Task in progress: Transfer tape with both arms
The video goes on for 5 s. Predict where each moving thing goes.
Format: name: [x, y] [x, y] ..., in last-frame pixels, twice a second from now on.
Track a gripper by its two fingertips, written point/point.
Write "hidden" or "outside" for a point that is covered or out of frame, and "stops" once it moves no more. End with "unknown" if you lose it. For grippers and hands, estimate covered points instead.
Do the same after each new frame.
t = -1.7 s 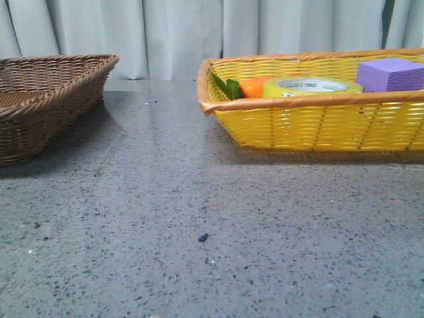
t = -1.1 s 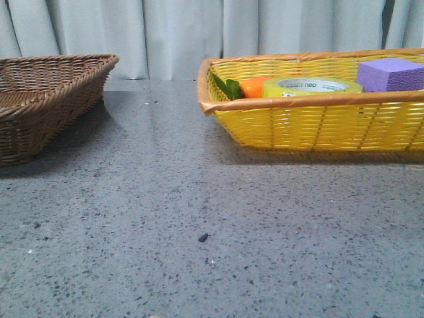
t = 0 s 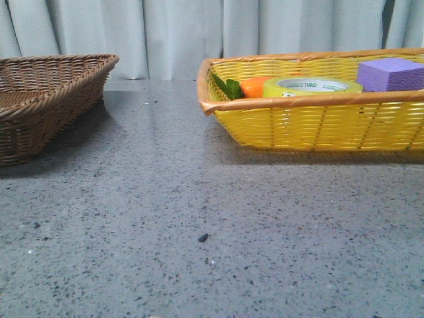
yellow tape roll: [313, 97] [313, 97] [313, 97] [313, 97] [313, 97] [313, 97] [313, 97] [313, 97] [315, 97] [320, 89] [277, 48]
right gripper: outside outside outside outside outside outside outside outside [271, 105]/[301, 102] [274, 101]/[292, 98] [271, 95]/[290, 91]

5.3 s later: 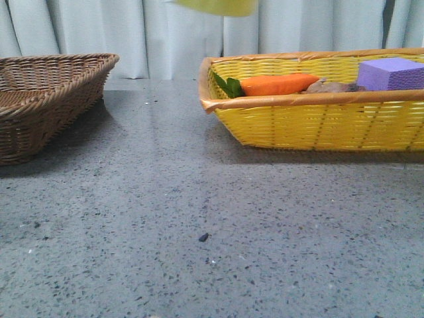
yellow tape roll: [215, 0] [126, 55] [139, 95] [97, 84] [91, 114] [94, 155] [93, 171] [92, 171] [92, 171] [92, 171] [105, 166]
left gripper: outside outside outside outside outside outside outside outside [101, 89]/[150, 93] [110, 144]/[159, 153] [129, 170]/[166, 179]
right gripper: outside [52, 59]/[85, 53] [69, 112]/[100, 99] [15, 98]/[51, 84] [10, 124]/[50, 111] [17, 160]/[61, 150] outside outside outside outside outside

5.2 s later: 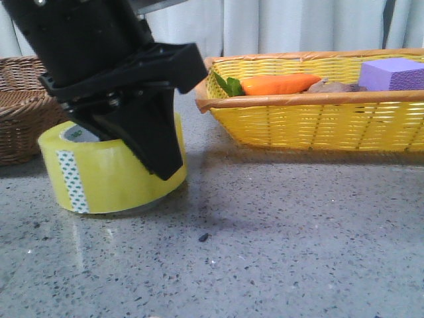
yellow tape roll: [113, 163] [115, 120] [68, 54] [0, 21] [0, 78] [2, 85] [3, 91] stops
left gripper: [140, 168]/[168, 178] [142, 123]/[169, 132] [85, 57]/[107, 63] [2, 22]/[17, 26] [11, 82]/[24, 85] outside outside outside outside outside outside

